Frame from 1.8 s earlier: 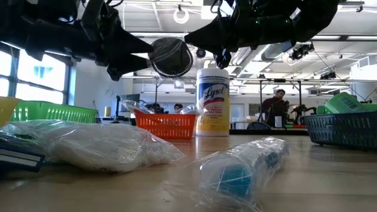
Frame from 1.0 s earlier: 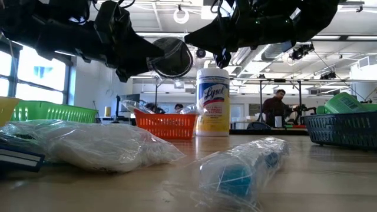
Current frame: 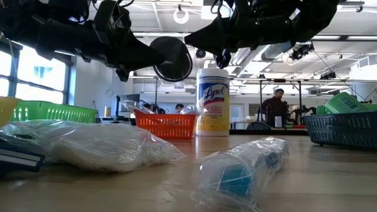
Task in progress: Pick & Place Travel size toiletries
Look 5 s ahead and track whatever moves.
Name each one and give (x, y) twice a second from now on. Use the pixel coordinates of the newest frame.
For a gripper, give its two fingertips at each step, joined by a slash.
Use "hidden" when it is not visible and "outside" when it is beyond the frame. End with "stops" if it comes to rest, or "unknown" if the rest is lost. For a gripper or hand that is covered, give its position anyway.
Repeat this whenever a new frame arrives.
black round item in plastic wrap: (171, 59) (171, 59) (171, 58) (170, 60) (161, 53) (124, 52) (74, 55) (24, 56) (15, 61) (19, 78) hidden
robot's left gripper: (164, 60)/(164, 58) (164, 61)/(164, 58) (164, 60)/(164, 59) (164, 61)/(164, 59) (154, 53)/(154, 52) (123, 62)/(123, 60) (78, 53)/(78, 50) (19, 37)/(20, 33) outside (27, 80)/(28, 78) (29, 94)/(33, 88)
robot's right gripper: (186, 40)/(186, 40) (186, 39)/(186, 39) (186, 36)/(186, 36) (187, 31)/(186, 37) (204, 12)/(205, 23) (203, 31)/(205, 40) (202, 38)/(206, 46) (201, 33)/(205, 42) (201, 25)/(205, 35) (201, 29)/(205, 39) (201, 33)/(205, 42)

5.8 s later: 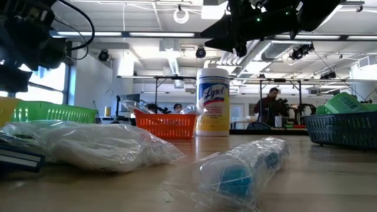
wrapped blue and white toothbrush: (243, 169) (243, 169) (243, 169) (243, 169) (243, 169) (243, 169) (244, 169) (242, 169) (229, 164) (240, 129) (252, 95)
bag of white cotton pads: (108, 147) (108, 147) (108, 147) (108, 147) (108, 147) (108, 147) (108, 147) (108, 147) (105, 147) (117, 143) (128, 140)
robot's left gripper: (22, 88)/(32, 68) (95, 53)/(93, 31) (125, 55)/(123, 39) (128, 34)/(120, 12) (107, 14)/outside (109, 16)/outside (108, 17)/outside (108, 18)/outside (108, 19)/outside stops
robot's right gripper: (201, 35)/(205, 44) (201, 30)/(203, 40) (204, 23)/(202, 36) (221, 24)/(214, 40) outside/(225, 17) (235, 47)/(219, 61) (290, 137)/(254, 141) (308, 166)/(270, 159) (296, 168)/(271, 162) (285, 166)/(283, 165) (315, 120)/(312, 121)

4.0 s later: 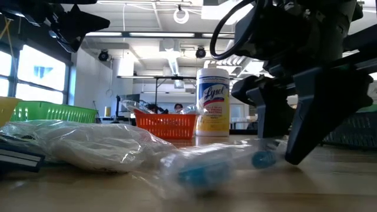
wrapped blue and white toothbrush: (229, 164) (240, 129) (252, 95) (238, 65) (218, 37) (197, 8) (177, 30) (164, 39) (159, 39) (158, 37) (157, 35)
bag of white cotton pads: (105, 147) (117, 143) (128, 140) stops
robot's left gripper: (108, 19)/outside (108, 20)/outside (108, 21)/outside (108, 22)/outside (109, 25)/(99, 4) (134, 37)/(133, 22) (153, 39)/(153, 30) (156, 35)/(156, 26) (156, 32)/(156, 23) (156, 25)/(156, 21) (156, 26)/(156, 24)
robot's right gripper: (296, 168)/(271, 162) (285, 166)/(283, 165) (315, 120)/(312, 121) (302, 42)/(301, 44) (248, 18)/(247, 19) (211, 19)/(210, 20) (192, 41)/(193, 41) (173, 50)/(173, 51) (170, 50)/(170, 50) stops

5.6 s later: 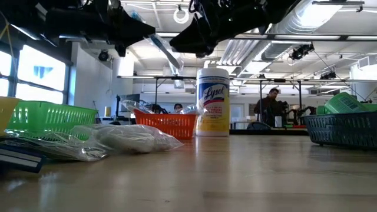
wrapped blue and white toothbrush: (156, 40) (155, 57) (154, 78) (156, 93) (159, 96) (161, 98) (166, 114) (167, 118) stops
robot's left gripper: (156, 32)/(156, 30) (153, 53)/(153, 52) (160, 66)/(161, 66) (165, 81)/(166, 81) (161, 78)/(162, 78) (166, 95)/(167, 95) (170, 90)/(177, 91) (177, 80)/(184, 80) (192, 69)/(193, 68) (164, 70)/(164, 70) (152, 63)/(152, 63)
robot's right gripper: (172, 42)/(173, 48) (199, 48)/(204, 52) (202, 51)/(207, 54) (228, 39)/(233, 42) (234, 41)/(238, 44) (235, 43)/(239, 45) (235, 42)/(239, 45) (233, 40)/(236, 43) (235, 42)/(237, 44) (237, 39)/(236, 43) (237, 37)/(236, 42)

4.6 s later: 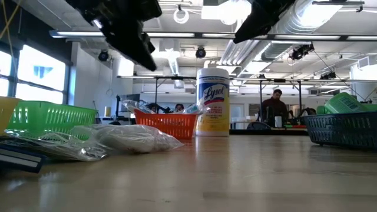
bag of white cotton pads: (131, 139) (131, 139) (131, 139) (131, 139) (134, 138) (142, 138) (146, 139) (146, 139) (145, 138) (158, 140) (162, 141)
flat dark item in clear bag: (46, 146) (46, 146) (46, 146) (46, 146) (48, 146) (53, 146) (56, 145) (56, 145) (55, 145) (62, 147) (63, 147)
blue disposable razor: (16, 159) (16, 159) (16, 159) (16, 159) (21, 158) stops
robot's left gripper: (156, 68)/(156, 68) (150, 65)/(150, 65) (145, 78)/(134, 68) (119, 109)/(99, 102) (107, 144)/(86, 144) (109, 145)/(93, 145) (104, 144)/(104, 144) (105, 145)/(95, 144) (98, 145)/(97, 145) (115, 142)/(105, 141) (134, 124)/(125, 120)

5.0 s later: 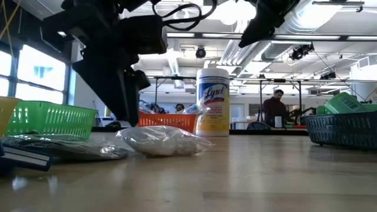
bag of white cotton pads: (162, 141) (159, 140) (171, 139) (174, 138) (175, 136) (159, 128) (153, 91) (170, 51) (178, 26) (183, 8) (185, 4)
robot's left gripper: (134, 124)/(125, 120) (137, 132)/(127, 126) (145, 143)/(136, 139) (147, 144)/(139, 141) (144, 142)/(144, 142) (137, 133)/(137, 133) (144, 83)/(144, 83) (161, 46)/(161, 46) (168, 28)/(168, 28) outside outside
robot's right gripper: (243, 40)/(241, 46) (246, 43)/(244, 49) (246, 43)/(243, 49) (245, 45)/(242, 51) (245, 45)/(242, 51) (245, 45)/(242, 51) (249, 45)/(245, 50) (248, 36)/(244, 42) (230, 21)/(226, 28) (220, 2)/(212, 10) (189, 7)/(185, 16)

